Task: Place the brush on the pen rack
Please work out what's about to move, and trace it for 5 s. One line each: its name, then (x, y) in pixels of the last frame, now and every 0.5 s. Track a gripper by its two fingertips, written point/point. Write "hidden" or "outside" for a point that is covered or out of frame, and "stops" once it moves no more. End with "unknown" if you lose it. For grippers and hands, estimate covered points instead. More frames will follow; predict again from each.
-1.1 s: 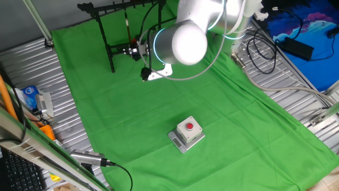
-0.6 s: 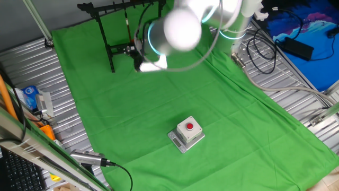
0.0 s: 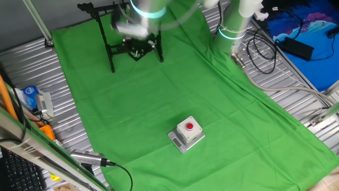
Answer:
gripper: (138, 56)/(134, 55) (137, 59)/(137, 59) (138, 60)/(138, 60) (138, 60)/(138, 60) (138, 59)/(138, 59) (138, 59)/(138, 59) (139, 59)/(139, 59) (139, 59)/(139, 59) (131, 61)/(131, 61) (110, 63)/(110, 63) (110, 63)/(110, 63)

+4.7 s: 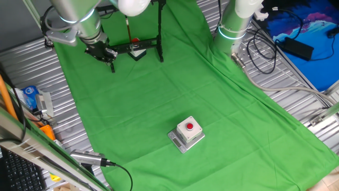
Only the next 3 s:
gripper: (109, 64)/(109, 64) (110, 63)/(110, 63) (110, 63)/(110, 63) (109, 64)/(109, 64) (102, 68)/(102, 68) (96, 72)/(96, 72) (96, 73)/(96, 73)

